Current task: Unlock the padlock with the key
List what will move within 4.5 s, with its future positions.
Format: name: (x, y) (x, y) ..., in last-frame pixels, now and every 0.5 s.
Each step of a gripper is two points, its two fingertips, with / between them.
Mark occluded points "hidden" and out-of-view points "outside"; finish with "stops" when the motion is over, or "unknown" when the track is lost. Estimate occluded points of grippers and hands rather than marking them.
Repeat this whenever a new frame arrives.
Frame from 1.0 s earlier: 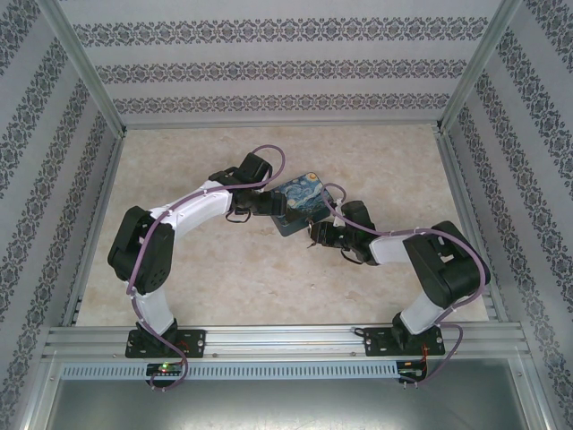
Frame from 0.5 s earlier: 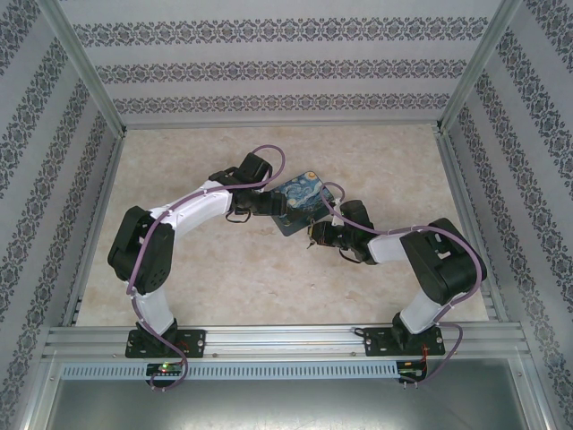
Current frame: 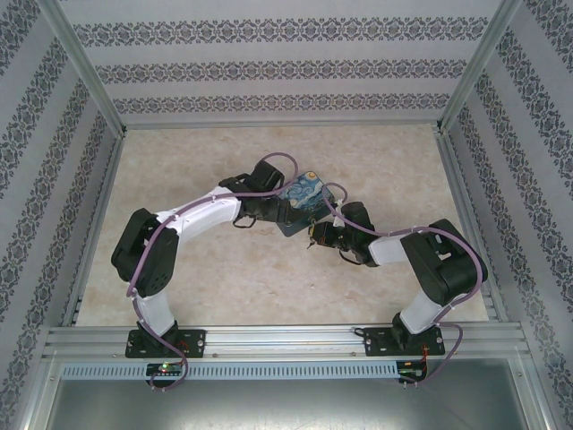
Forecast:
small blue padlock: (312, 229) (314, 229) (315, 225) (318, 221) (329, 207) (347, 224) (350, 228) stops
small metal key: (311, 244) (310, 242) (310, 236) (312, 232) (324, 216) (340, 231) (343, 234) stops
robot's left gripper: (255, 210)/(282, 214) (255, 209)/(282, 215) (259, 209)/(286, 215) (261, 209)/(288, 215) (263, 209)/(290, 214) (259, 209)/(289, 215) (232, 181)/(266, 181) (180, 180)/(217, 182) (144, 198)/(178, 190) (156, 211)/(187, 207)
robot's right gripper: (313, 231)/(314, 231) (314, 231)/(315, 231) (315, 227)/(316, 227) (319, 220)/(320, 221) (330, 210)/(330, 210) (348, 227)/(350, 230) (361, 214)/(373, 232) (390, 178)/(417, 194) (380, 193)/(413, 197) (375, 202)/(407, 203)

